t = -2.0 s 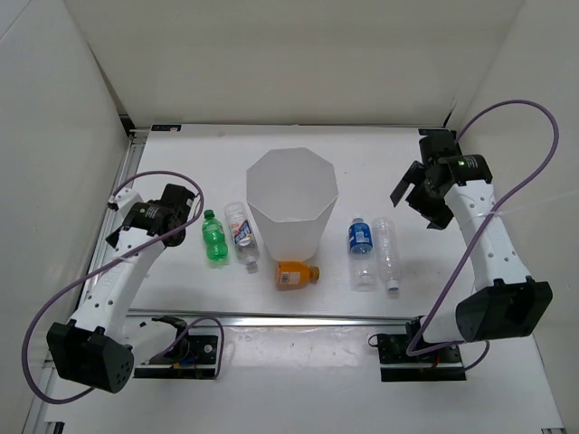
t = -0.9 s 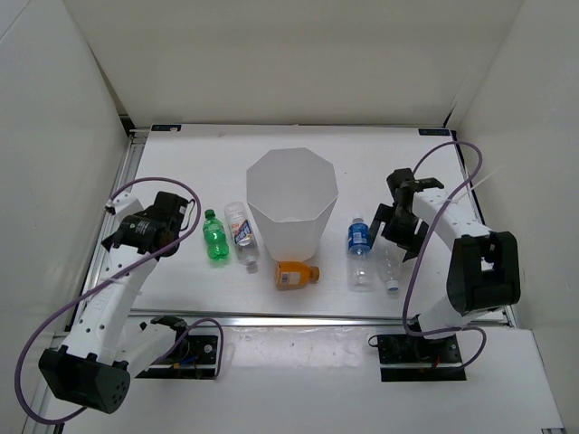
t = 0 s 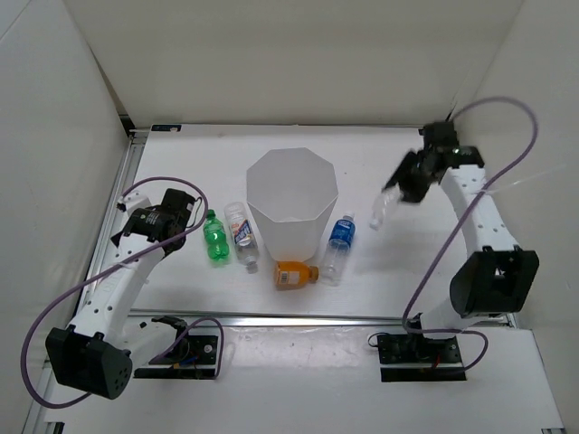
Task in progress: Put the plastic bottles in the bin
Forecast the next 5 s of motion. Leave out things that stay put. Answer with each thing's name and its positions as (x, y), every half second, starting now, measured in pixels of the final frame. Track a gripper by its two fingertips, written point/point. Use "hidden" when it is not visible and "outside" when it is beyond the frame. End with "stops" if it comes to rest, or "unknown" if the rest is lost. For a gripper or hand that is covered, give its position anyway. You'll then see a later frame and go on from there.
clear unlabeled bottle: (389, 198) (327, 124) (307, 164) (289, 204) (289, 204) (289, 204) (289, 204) (296, 210) stops
green bottle: (214, 237) (214, 237) (214, 237) (214, 237) (207, 200) (207, 150) (282, 170) (284, 218) stops
clear bottle with blue label: (338, 248) (339, 249) (339, 249) (339, 249) (339, 249) (339, 249) (339, 249) (339, 249) (341, 249) (354, 236) (377, 167)
robot's left gripper: (134, 264)/(163, 245) (145, 258)/(173, 241) (175, 226)/(203, 211) (194, 229)/(220, 218) (203, 241)/(221, 231) (191, 151)/(208, 134) (272, 160)/(298, 151) (206, 170)/(240, 155) (181, 215)/(213, 197) (176, 228)/(207, 209) (184, 232)/(214, 216)
robot's right gripper: (384, 189)/(397, 199) (321, 115)/(335, 119) (301, 138)/(332, 141) (332, 133)/(363, 138) (338, 136)/(368, 142) (338, 135)/(368, 143) (347, 145)/(374, 159) (349, 192)/(375, 210) (335, 228)/(361, 244) (346, 236)/(363, 247) (382, 136)/(401, 151)

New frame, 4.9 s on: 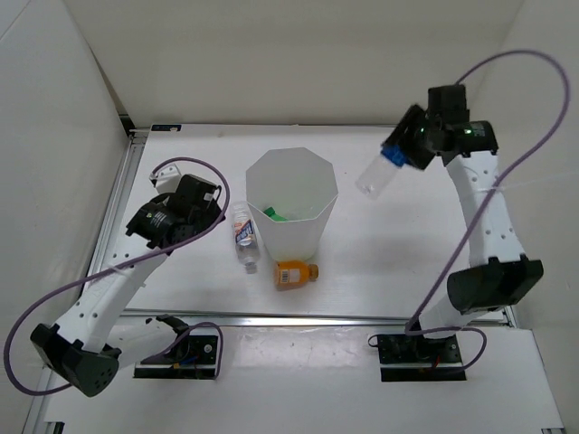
clear unlabeled bottle: (297, 211) (297, 211) (303, 207) (308, 204) (309, 204) stops
clear bottle with blue label: (387, 164) (313, 190) (287, 201) stops
clear bottle with orange, white and blue label: (244, 236) (244, 236) (244, 235) (241, 235) (227, 198) (247, 123) (299, 203) stops
orange bottle: (296, 273) (296, 273) (296, 272) (295, 271) (295, 270) (295, 270) (296, 271) hidden hidden hidden (286, 281)
robot's left gripper: (183, 232)/(213, 215) (195, 230)/(223, 216) (220, 232)/(247, 222) (232, 238)/(257, 230) (218, 202)/(234, 195) (247, 110)/(269, 102) (227, 165)/(261, 157) (167, 193)/(201, 179) (162, 210)/(196, 195) (160, 218)/(195, 203) (155, 227)/(189, 212)
robot's right gripper: (383, 146)/(402, 160) (310, 141)/(339, 151) (326, 137)/(357, 145) (344, 133)/(374, 143) (350, 134)/(378, 145) (348, 141)/(375, 154) (342, 175)/(370, 180) (274, 303)/(287, 266) (278, 288)/(286, 258) (286, 282)/(297, 256) (282, 288)/(292, 268)

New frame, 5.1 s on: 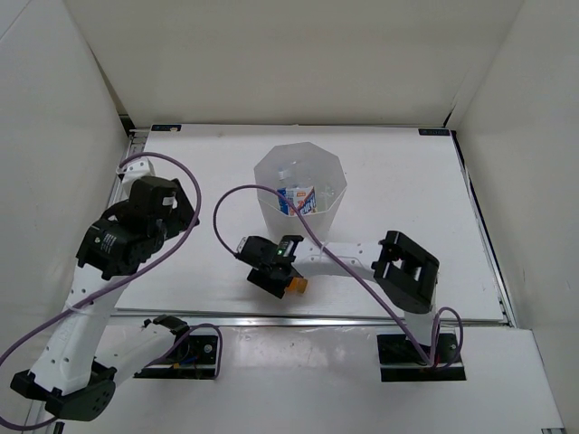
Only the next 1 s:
orange bottle: (286, 281) (307, 172) (305, 184)
robot's right gripper: (279, 288)/(290, 269) (239, 183)/(263, 165) (288, 175)/(321, 164)

